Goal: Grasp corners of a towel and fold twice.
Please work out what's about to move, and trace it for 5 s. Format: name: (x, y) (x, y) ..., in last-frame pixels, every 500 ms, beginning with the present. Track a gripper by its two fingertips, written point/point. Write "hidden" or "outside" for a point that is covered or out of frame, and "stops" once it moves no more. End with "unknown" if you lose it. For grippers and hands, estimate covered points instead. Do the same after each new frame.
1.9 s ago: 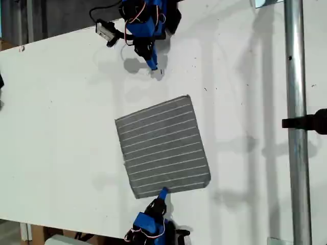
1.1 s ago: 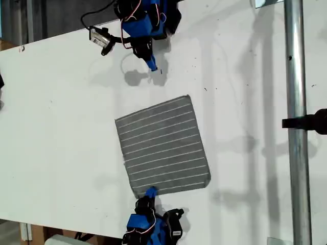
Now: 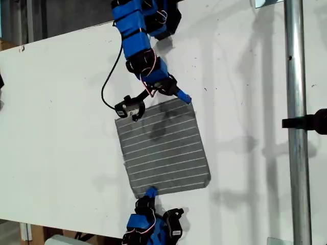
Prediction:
gray striped towel: (163, 149) (163, 149) (163, 149) (162, 149) (161, 149) (161, 149) (161, 149) (159, 150) (155, 150) (150, 152) (144, 153)
robot's left gripper: (155, 188)/(155, 188) (155, 188)/(155, 187) (160, 193)/(160, 192) (175, 187)/(176, 183) (183, 188)/(190, 179) (196, 185)/(206, 173) (200, 183)/(205, 173) (200, 183)/(200, 183) (186, 180)/(186, 179) (147, 185)/(147, 185) (135, 187)/(135, 187)
robot's right gripper: (174, 95)/(162, 88) (179, 94)/(167, 87) (181, 97)/(171, 91) (180, 99)/(180, 99) (180, 99)/(180, 99) (180, 99)/(180, 99) (180, 99)/(180, 98) (183, 98)/(182, 98) (172, 107)/(172, 107) (132, 125)/(132, 125) (111, 129)/(111, 129)

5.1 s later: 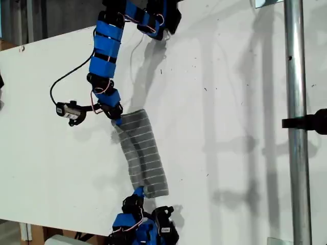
gray striped towel: (142, 153) (147, 153) (148, 151) (154, 151) (154, 151) (154, 152) (157, 134) (164, 105) (166, 102) (164, 114) (164, 114)
robot's left gripper: (142, 186)/(142, 186) (160, 189)/(160, 188) (160, 192)/(160, 189) (163, 192)/(163, 188) (167, 193)/(167, 193) (168, 193)/(168, 193) (168, 193)/(169, 193) (168, 192)/(169, 192) (168, 192)/(169, 192) (168, 192)/(169, 192) (167, 187)/(167, 187)
robot's right gripper: (118, 126)/(117, 126) (143, 118)/(143, 117) (133, 101)/(127, 88) (133, 90)/(129, 76) (138, 100)/(134, 85) (136, 119)/(132, 105) (138, 114)/(138, 114) (153, 61)/(153, 60) (150, 103)/(150, 103) (135, 123)/(134, 111) (133, 78)/(133, 78)

